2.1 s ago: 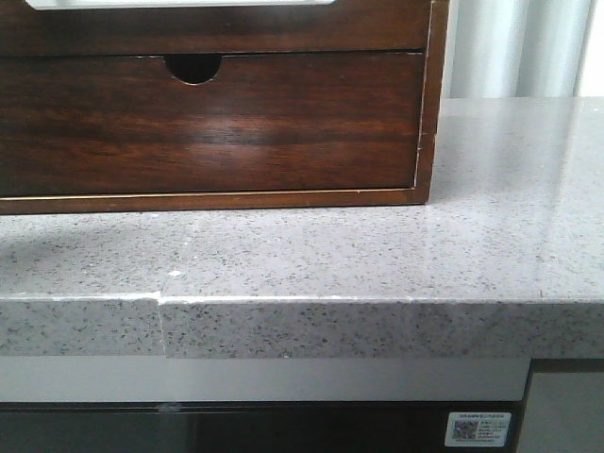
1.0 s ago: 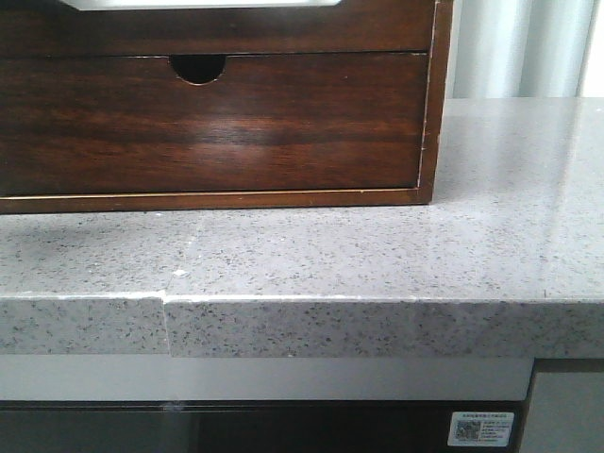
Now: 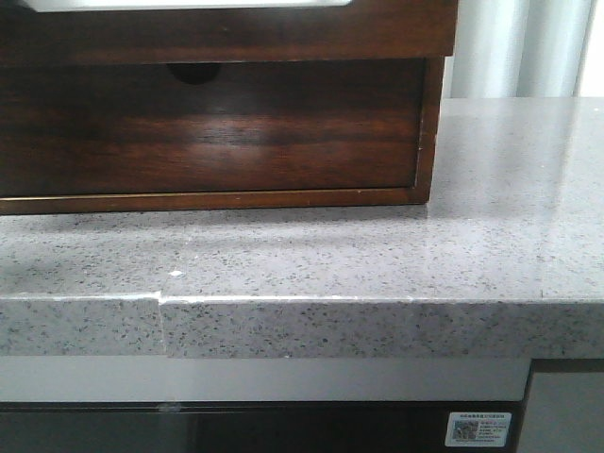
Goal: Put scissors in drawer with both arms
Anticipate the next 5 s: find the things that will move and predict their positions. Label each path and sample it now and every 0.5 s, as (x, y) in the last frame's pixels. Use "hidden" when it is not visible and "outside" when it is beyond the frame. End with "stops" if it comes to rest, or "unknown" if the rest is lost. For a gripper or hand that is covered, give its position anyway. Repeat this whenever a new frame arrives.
dark wooden drawer with white handle: (225, 30) (236, 40) (241, 43) stops

